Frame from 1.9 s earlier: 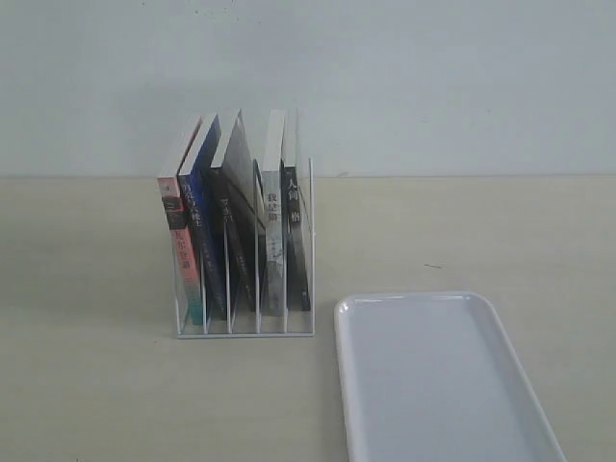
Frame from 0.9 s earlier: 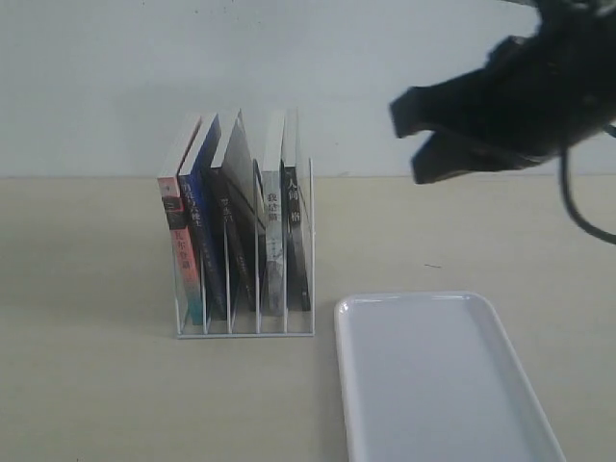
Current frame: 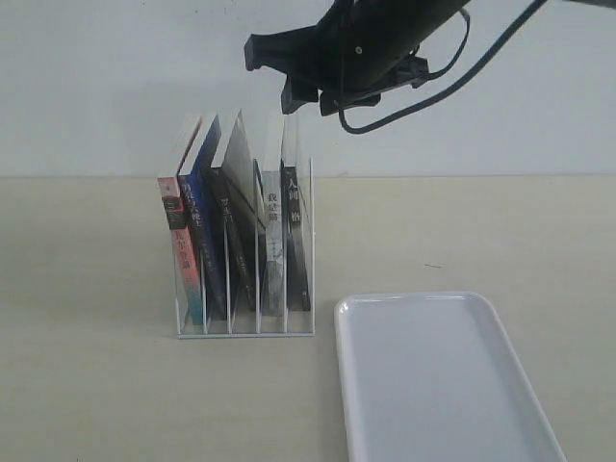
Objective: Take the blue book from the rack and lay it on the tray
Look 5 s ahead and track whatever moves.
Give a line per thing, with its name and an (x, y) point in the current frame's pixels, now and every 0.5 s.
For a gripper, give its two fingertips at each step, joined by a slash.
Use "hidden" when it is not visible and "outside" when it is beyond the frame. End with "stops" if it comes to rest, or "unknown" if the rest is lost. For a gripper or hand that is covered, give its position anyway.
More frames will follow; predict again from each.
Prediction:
blue book: (208, 214) (208, 214) (210, 214) (212, 214) (215, 214) (216, 214) (216, 214) (218, 214) (222, 214) (218, 214) (216, 215)
black book with white lettering: (295, 207) (295, 207) (297, 207) (298, 207) (304, 207) (307, 207) (308, 207) (311, 195) (314, 178) (318, 122) (321, 101)
robot's right gripper: (278, 102)/(318, 105) (272, 120)/(309, 123) (272, 136)/(309, 138) (283, 137)/(320, 137) (288, 139)/(324, 137) (290, 126)/(327, 126) (293, 152)/(329, 152) (302, 158)/(312, 159) (307, 121)/(318, 122) (316, 23)/(329, 25) (324, 2)/(337, 5)

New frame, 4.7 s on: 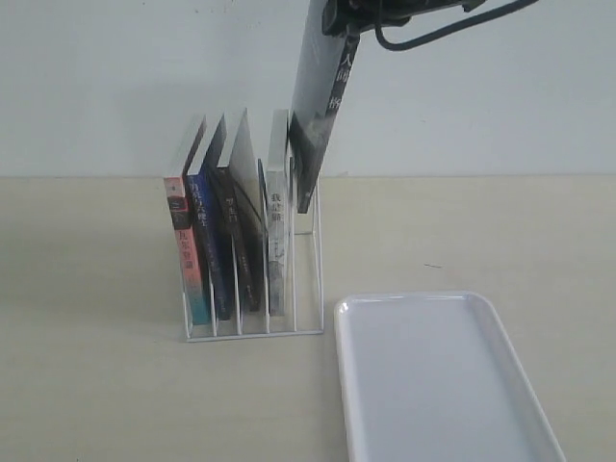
black book with white lettering: (320, 100) (321, 101) (314, 183) (309, 205) (310, 220) stops
white book: (277, 210) (277, 210) (277, 210) (275, 210) (277, 210) (277, 210) (277, 210) (277, 210) (277, 210) (282, 209) (284, 185)
robot's right gripper: (320, 14)/(333, 16) (323, 17)/(335, 19) (306, 118)/(316, 119) (295, 143)/(308, 144) (276, 127)/(311, 129) (235, 107)/(272, 107) (242, 143)/(276, 142) (247, 144)/(281, 142) (253, 156)/(287, 154) (254, 163)/(284, 162) (261, 159)/(280, 158)

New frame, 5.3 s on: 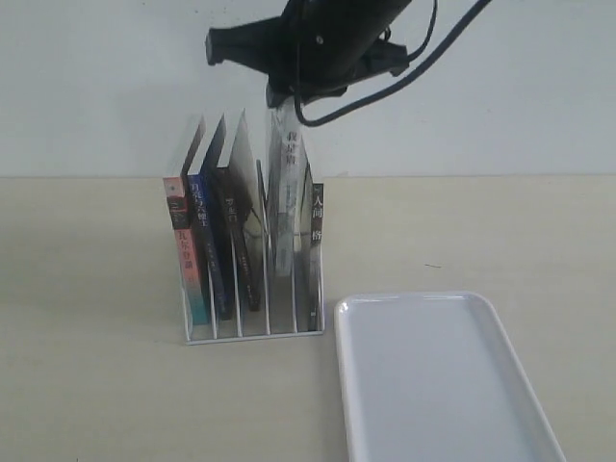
white book: (284, 167) (285, 175) (286, 182) (281, 212) (282, 221) stops
robot's right gripper: (261, 97)/(282, 97) (267, 46)/(290, 49) (265, 107)/(286, 108) (260, 149)/(279, 149) (239, 140)/(279, 141) (186, 42)/(214, 44) (170, 112)/(210, 112) (154, 77)/(198, 77) (158, 118)/(199, 116) (172, 128)/(211, 124) (179, 141)/(218, 136)

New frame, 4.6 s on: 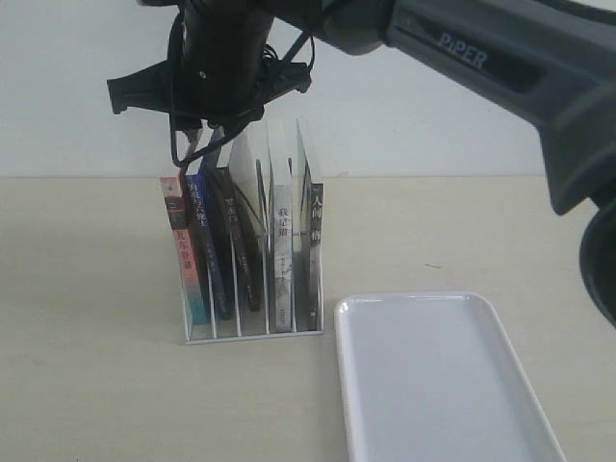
blue book: (214, 215) (214, 215) (215, 215) (216, 215) (216, 215) (216, 215) (216, 215) (220, 214) (225, 214) (224, 218) (224, 224)
dark brown book: (243, 209) (246, 209) (249, 209) (252, 209) stops
robot's right gripper: (180, 136)/(219, 130) (174, 139)/(212, 134) (176, 149)/(213, 144) (191, 148)/(227, 143) (177, 131)/(215, 129) (180, 145)/(217, 143) (184, 150)/(221, 148) (195, 178)/(231, 174) (207, 180)/(222, 178) (207, 163)/(221, 162) (205, 156)/(216, 155)

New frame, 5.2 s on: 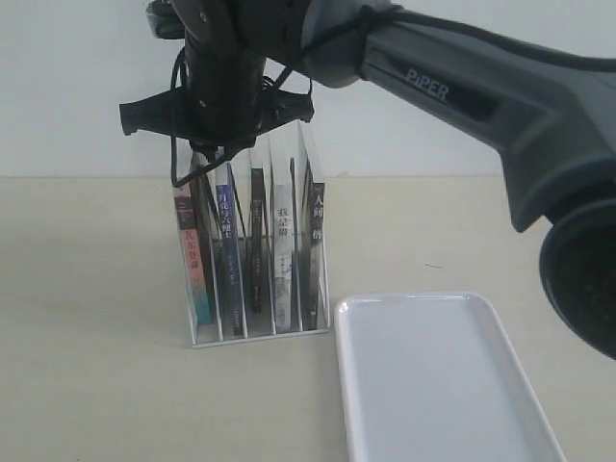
blue book: (225, 227) (226, 228) (226, 215) (227, 193) (233, 149) (262, 20) hidden hidden (496, 87) (447, 202) (418, 258)
robot's right gripper: (206, 156)/(217, 155) (204, 175)/(234, 171) (205, 182)/(230, 180) (210, 183)/(222, 181) (206, 91)/(220, 91) outside outside outside (515, 49)/(521, 31) (446, 186)/(450, 170) (427, 248)/(428, 235)

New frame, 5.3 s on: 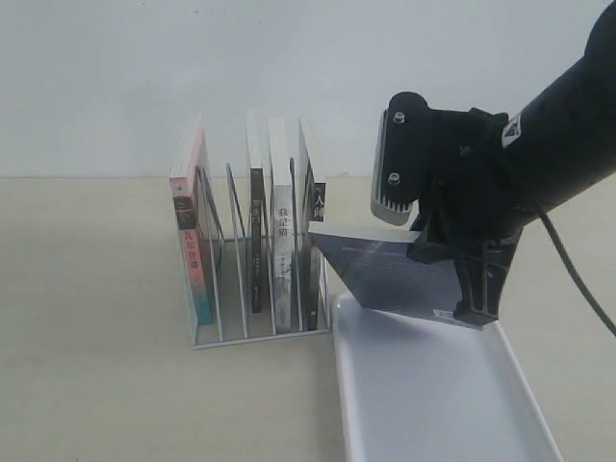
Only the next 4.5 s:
blue book: (406, 273) (422, 319) (438, 364) (442, 385) stops
robot's right gripper: (416, 255)/(416, 242) (438, 283)/(437, 270) (467, 333)/(458, 288) (468, 334)/(459, 287) (461, 281)/(461, 234) (526, 130)/(550, 75) (422, 182)/(422, 182) (439, 138)/(439, 138) outside outside

